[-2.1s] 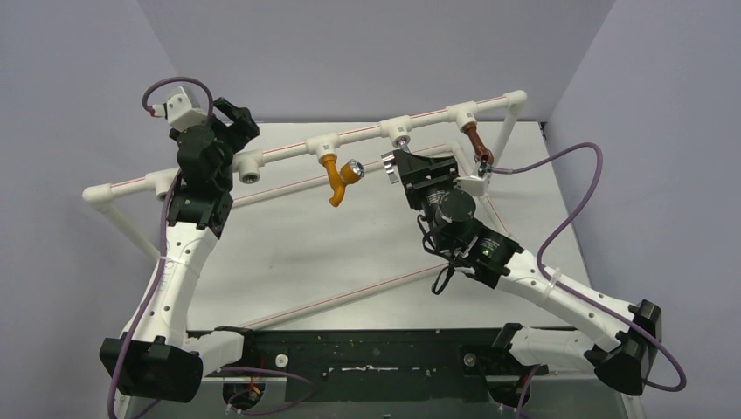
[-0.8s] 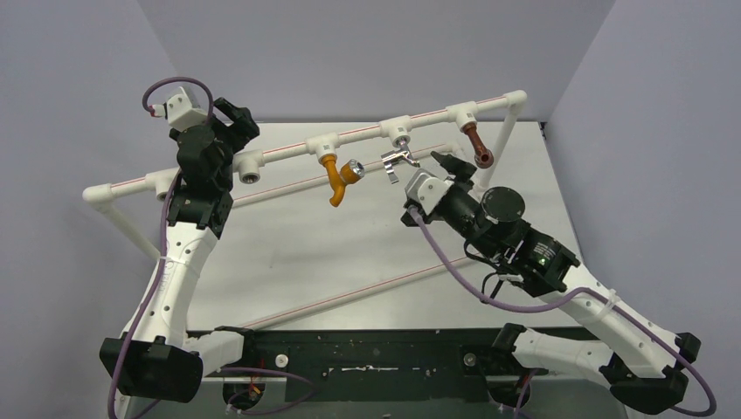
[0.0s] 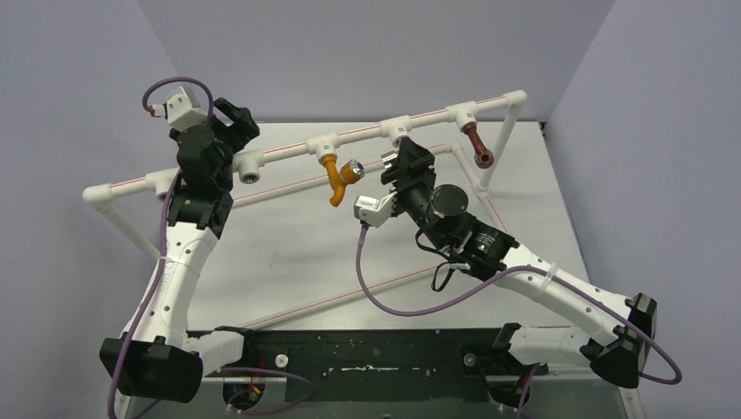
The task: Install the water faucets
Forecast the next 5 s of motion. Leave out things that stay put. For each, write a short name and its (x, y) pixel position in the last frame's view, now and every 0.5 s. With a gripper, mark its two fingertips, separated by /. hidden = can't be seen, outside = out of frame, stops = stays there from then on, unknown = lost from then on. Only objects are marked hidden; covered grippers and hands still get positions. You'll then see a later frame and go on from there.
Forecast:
chrome faucet: (398, 159) (397, 155) (401, 150) (412, 148) (415, 151) stops
robot's right gripper: (400, 161)/(401, 140) (399, 152)/(401, 145) (398, 149)/(407, 143) (407, 147)/(416, 147) (412, 146)/(414, 153) (429, 142)/(434, 161) (426, 154)/(446, 168) (412, 157)/(451, 140) (409, 179)/(433, 142) (405, 172)/(415, 142) (409, 151)/(412, 143)

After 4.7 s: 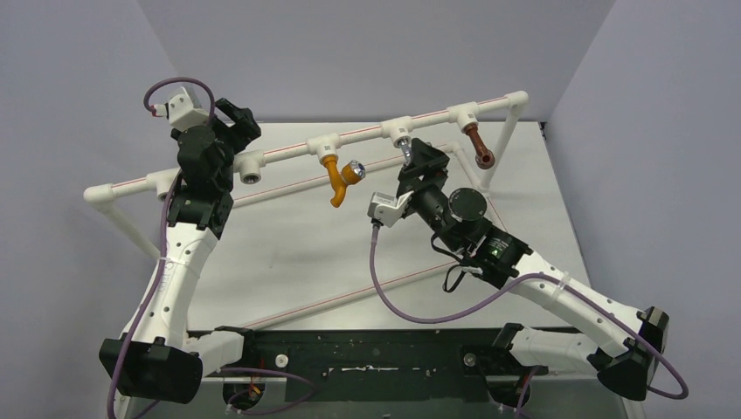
chrome faucet: (415, 153) (413, 156) (410, 159) (405, 161) stops
robot's right gripper: (404, 165)/(412, 139) (409, 151)/(412, 144) (404, 153)/(413, 148) (401, 154)/(409, 155) (401, 151)/(404, 156) (400, 148)/(403, 156) (421, 139)/(427, 160) (416, 153)/(443, 157) (414, 174)/(443, 144) (431, 182)/(435, 152) (422, 175)/(407, 155)

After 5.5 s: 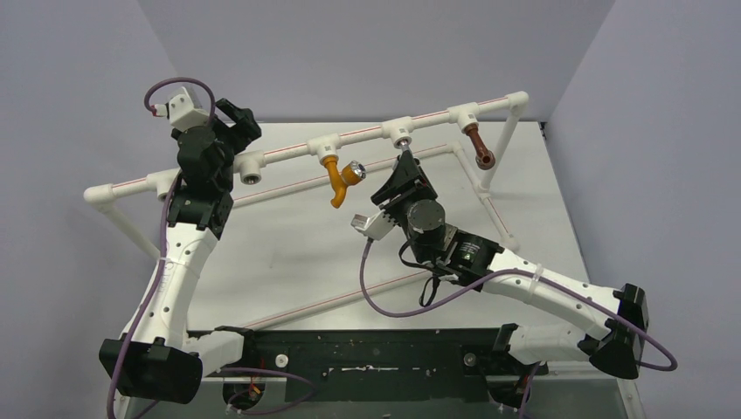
robot's right gripper: (414, 163)/(405, 152) (407, 158)/(406, 151) (404, 151)/(413, 145) (407, 151)/(418, 146) (418, 154)/(450, 128) (424, 185)/(433, 153) (418, 177)/(404, 158) (415, 170)/(400, 156) (401, 157)/(400, 155) (400, 157)/(401, 153) (416, 174)/(423, 147)

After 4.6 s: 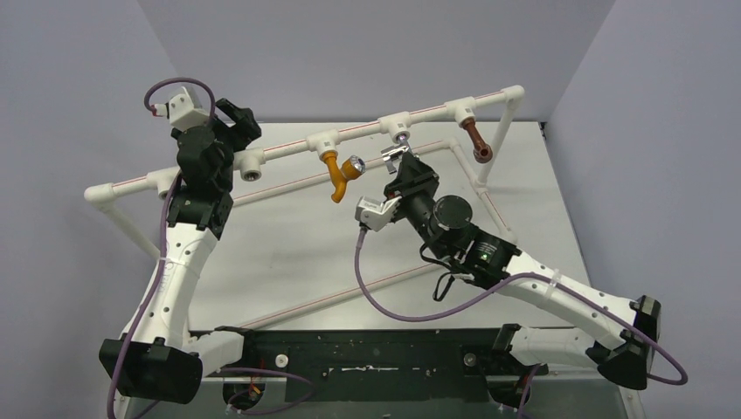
chrome faucet: (396, 153) (396, 153) (396, 153) (396, 153) (396, 150) (400, 144) (412, 141) (418, 147) (420, 153) stops
robot's right gripper: (401, 161)/(403, 153) (415, 177)/(418, 150) (404, 173)/(398, 150) (405, 155)/(402, 138) (401, 143)/(402, 136) (399, 142)/(407, 135) (402, 140)/(411, 140) (410, 143)/(414, 148) (435, 135)/(443, 154) (434, 147)/(461, 158) (410, 161)/(450, 140)

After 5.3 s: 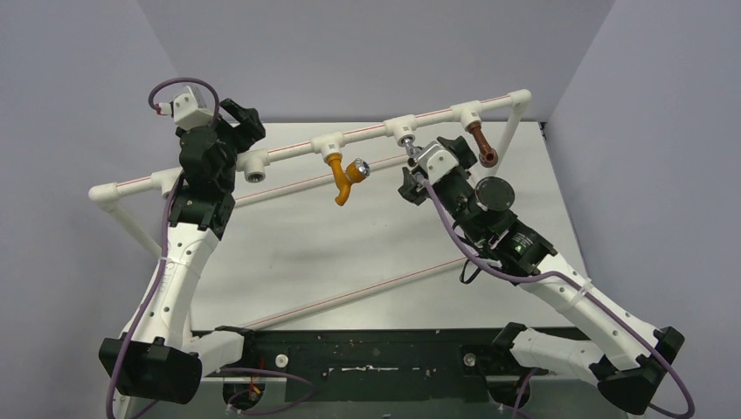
chrome faucet: (419, 154) (419, 154) (417, 155) hidden (404, 157) stops
robot's right gripper: (404, 167)/(436, 138) (398, 157)/(423, 136) (407, 149)/(422, 137) (405, 147)/(415, 143) (403, 144)/(410, 146) (404, 141)/(407, 147) (405, 142)/(406, 148) (422, 131)/(421, 151) (428, 138)/(434, 162) (412, 153)/(444, 155) (412, 173)/(444, 142)

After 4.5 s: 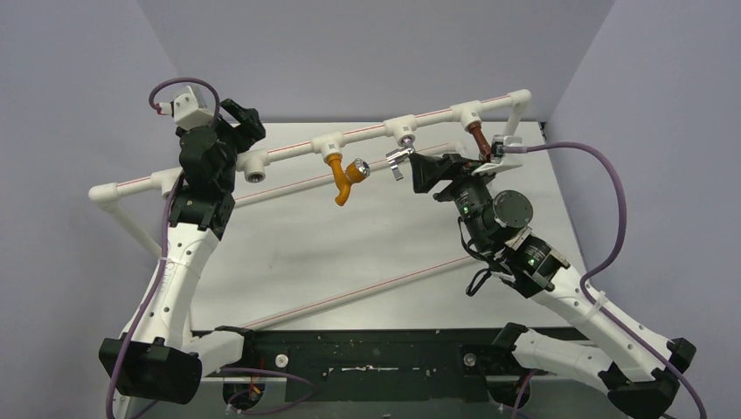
robot's right gripper: (412, 154)/(444, 154) (412, 175)/(444, 142) (417, 178)/(425, 149) (409, 157)/(411, 137) (409, 149)/(410, 144) (408, 149)/(415, 142) (407, 149)/(422, 145) (408, 151)/(420, 151) (421, 154)/(459, 145) (411, 161)/(454, 132) (390, 160)/(423, 130)

